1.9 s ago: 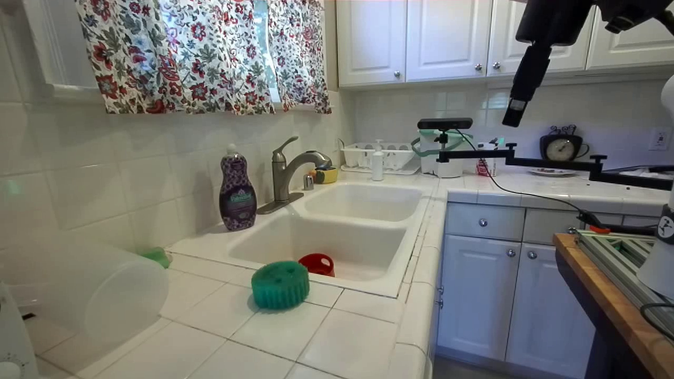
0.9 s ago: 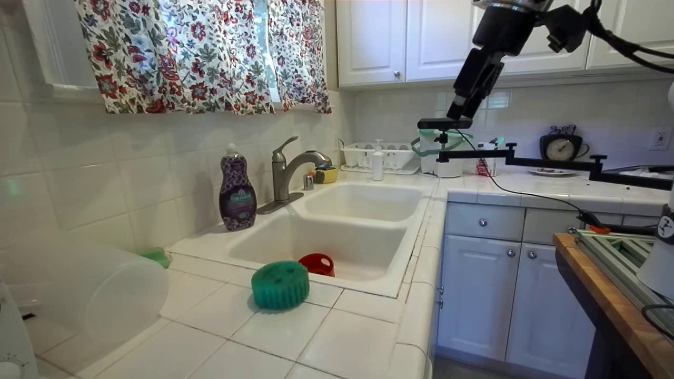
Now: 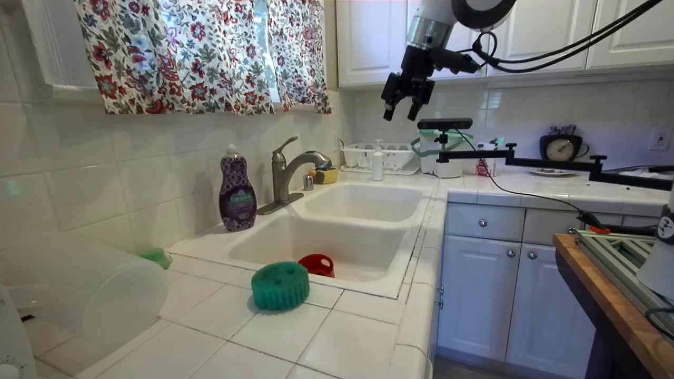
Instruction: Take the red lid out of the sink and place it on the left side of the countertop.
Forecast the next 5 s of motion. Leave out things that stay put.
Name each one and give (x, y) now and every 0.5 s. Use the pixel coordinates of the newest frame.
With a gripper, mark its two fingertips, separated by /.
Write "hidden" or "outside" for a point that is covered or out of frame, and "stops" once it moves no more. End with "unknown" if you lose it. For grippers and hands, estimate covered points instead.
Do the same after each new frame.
gripper: (410, 119)/(388, 119) (406, 124)/(384, 125) (379, 145)/(359, 148) (355, 170)/(335, 177) (355, 171)/(334, 178) (357, 204)/(337, 215) (340, 218)/(322, 231) (341, 217)/(323, 230) (340, 237)/(323, 252) (317, 233)/(301, 249) (317, 235)/(301, 252)

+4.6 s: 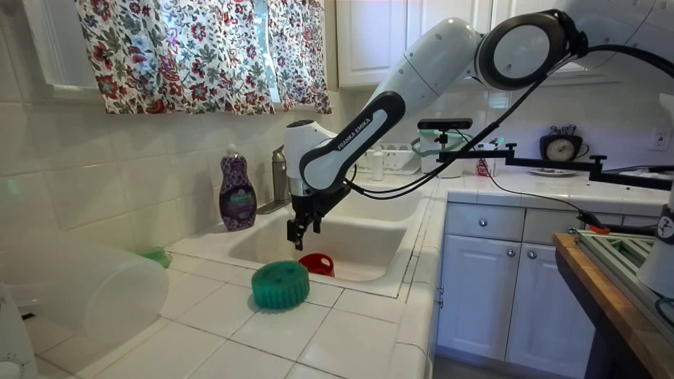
gripper: (316, 232)/(300, 249) (319, 237)/(303, 254) (320, 251)/(305, 268) (306, 255)/(291, 273) (305, 255)/(288, 273) (315, 254)/(296, 273) (315, 253)/(296, 272) (322, 258)/(303, 276) (324, 266)/(311, 278) (319, 272)/(317, 275) (314, 266)/(308, 272)

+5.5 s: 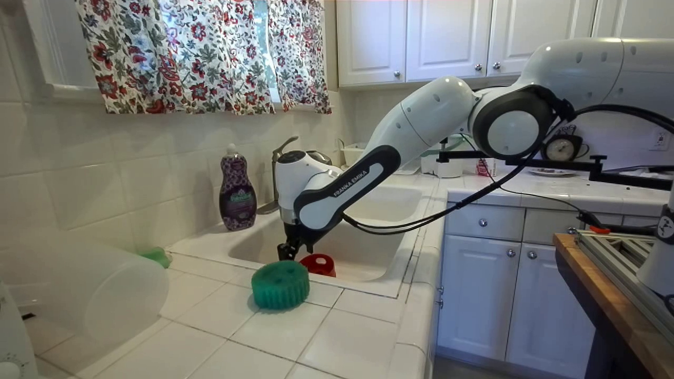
red plastic lid: (317, 270) (317, 270) (317, 270) (318, 268) (313, 263) (303, 256) (298, 252) (299, 253) (297, 261) (289, 257) (273, 238)
gripper: (308, 252)/(292, 267) (308, 262)/(290, 281) (311, 271)/(298, 286) (307, 277)/(304, 281) (303, 276)/(303, 277) (287, 261)/(286, 261) (279, 255)/(278, 256) (288, 254)/(288, 255) (285, 266)/(284, 267) (276, 260)/(276, 260) (263, 242)/(263, 243)

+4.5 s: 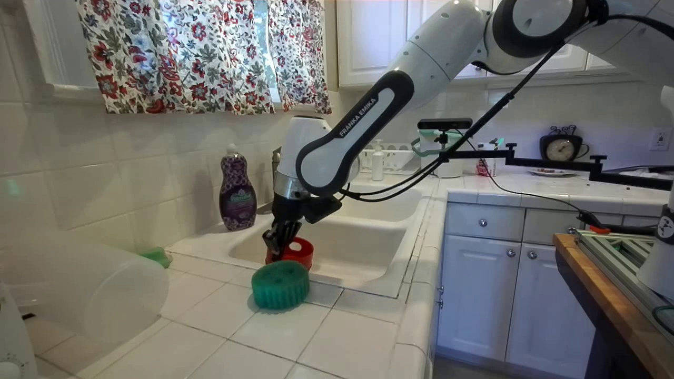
red plastic lid: (290, 258) (274, 239) (244, 232) (205, 242) (194, 247) (195, 265) (198, 266) (201, 263) stops
gripper: (277, 261)/(276, 261) (264, 243)/(264, 244) (241, 241)/(240, 241) (211, 255)/(211, 256) (197, 259)/(197, 260) (198, 265)/(198, 266) (198, 239)/(197, 254) (222, 189)/(215, 209) (253, 195)/(241, 202) (270, 217)/(250, 223) (267, 224)/(246, 228)

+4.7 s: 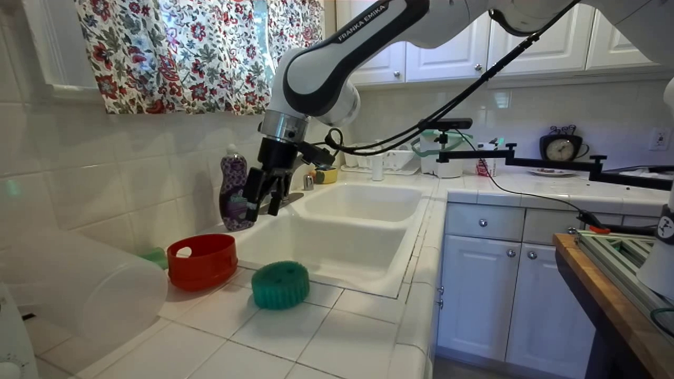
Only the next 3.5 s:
gripper: (271, 214)/(252, 221) (263, 207)/(241, 208) (298, 170)/(282, 166) (324, 158)/(312, 152) (325, 159)/(313, 154) (341, 162)/(335, 159) (409, 162)/(411, 166) (428, 157)/(421, 165)

